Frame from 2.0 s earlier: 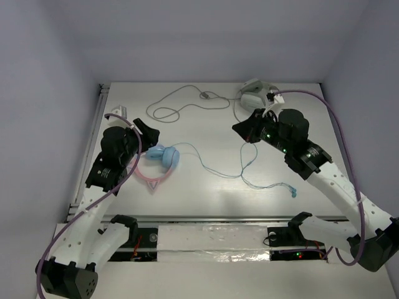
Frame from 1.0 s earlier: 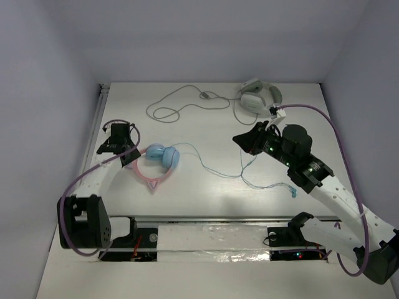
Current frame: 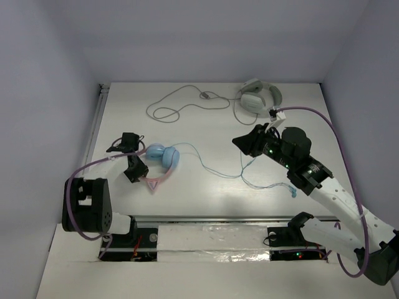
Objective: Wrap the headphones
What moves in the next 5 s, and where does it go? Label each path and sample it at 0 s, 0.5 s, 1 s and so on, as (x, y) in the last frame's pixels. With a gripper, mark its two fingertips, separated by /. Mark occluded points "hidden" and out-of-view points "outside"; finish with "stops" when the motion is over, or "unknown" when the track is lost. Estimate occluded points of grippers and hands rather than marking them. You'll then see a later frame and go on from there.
pink and blue cat-ear headphones: (157, 164) (159, 161) (162, 158) (171, 149) (181, 122) (184, 113) (182, 90) (181, 96) (179, 129) (197, 161) (219, 178)
robot's left gripper: (139, 180)/(144, 176) (138, 167)/(141, 166) (140, 164)/(144, 162) (147, 152)/(149, 151) (158, 123)/(161, 123) (161, 113)/(164, 113) (160, 89)/(163, 89) (157, 91)/(160, 91) (152, 130)/(155, 130) (177, 159)/(180, 159) (206, 170)/(208, 171)
robot's right gripper: (233, 139)/(236, 138) (231, 139)/(234, 138) (230, 138)/(233, 138) (226, 142)/(228, 141) (218, 141)/(229, 135) (216, 149)/(221, 146) (215, 156)/(220, 153) (216, 154)/(216, 154) (240, 115)/(240, 115) (231, 83)/(231, 83) (217, 110)/(217, 110)

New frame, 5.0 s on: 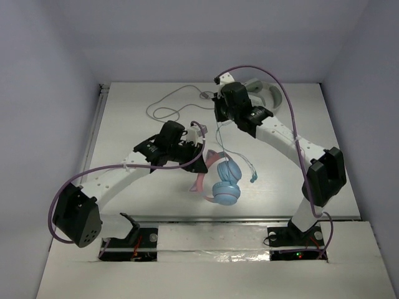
pink and blue cat-ear headphones: (219, 178) (226, 161) (226, 141) (225, 131) (225, 127) (213, 122) (197, 125) (191, 132) (183, 133) (183, 136) (184, 145)
robot's left gripper: (206, 170)/(208, 171) (211, 149)/(213, 150) (205, 132)/(207, 133) (201, 123)/(204, 124) (201, 121)/(203, 121) (187, 116)/(190, 116) (166, 117)/(169, 117) (163, 128)/(166, 128) (153, 131)/(156, 131) (152, 132)/(155, 131) (154, 139)/(158, 139)
robot's right gripper: (217, 110)/(217, 110) (222, 130)/(222, 130) (205, 149)/(205, 149) (197, 159)/(197, 159) (192, 166)/(191, 165) (189, 174)/(189, 174) (193, 182)/(193, 182) (192, 189)/(192, 189) (186, 204)/(186, 203) (193, 219)/(192, 218) (192, 203)/(192, 203)

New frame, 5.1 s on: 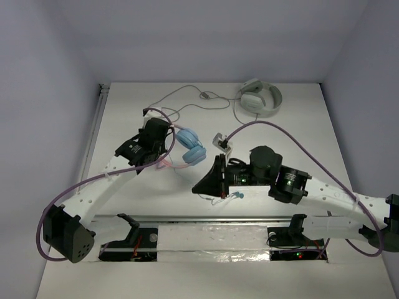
pink and blue cat-ear headphones: (184, 147) (191, 157) (190, 161) (195, 162) (198, 159) (198, 149) (204, 141) (206, 131) (207, 127) (208, 124) (209, 119)
robot's left gripper: (155, 144)/(158, 143) (164, 152)/(167, 152) (163, 154)/(166, 154) (168, 154)/(171, 155) (173, 149)/(176, 149) (172, 138)/(175, 138) (178, 129)/(181, 130) (178, 122)/(181, 123) (179, 118)/(182, 119) (181, 115)/(184, 116) (179, 110)/(182, 110)
robot's right gripper: (192, 190)/(192, 190) (204, 153)/(204, 153) (219, 133)/(219, 133) (216, 128)/(216, 128) (206, 132)/(206, 132) (204, 141)/(204, 141) (198, 149)/(200, 147) (198, 153)/(201, 151) (198, 158)/(201, 157) (204, 166)/(205, 166) (194, 188)/(194, 188)

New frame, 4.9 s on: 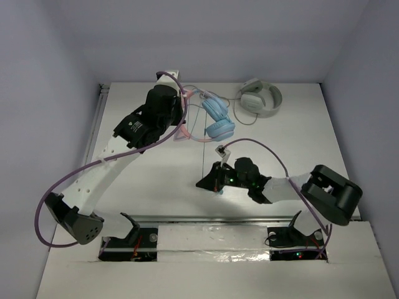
pink and blue cat-ear headphones: (209, 117) (203, 128) (201, 158) (204, 173) (205, 180) (208, 177) (217, 164) (228, 160) (227, 155) stops
robot's left gripper: (179, 110)/(182, 110) (174, 124)/(177, 124) (178, 154)/(181, 155) (180, 161)/(182, 162) (184, 165)/(187, 167) (187, 162)/(190, 163) (195, 150)/(197, 151) (206, 150)/(209, 151) (204, 145)/(208, 146) (188, 127)/(208, 127) (171, 119)/(196, 118)
robot's right gripper: (196, 184)/(196, 184) (195, 194)/(195, 194) (209, 178)/(209, 178) (221, 164)/(222, 164) (225, 145)/(227, 145) (224, 149)/(224, 149) (239, 140)/(239, 140) (261, 141)/(279, 148) (257, 145)/(275, 152) (275, 132)/(291, 140) (305, 131)/(319, 143)

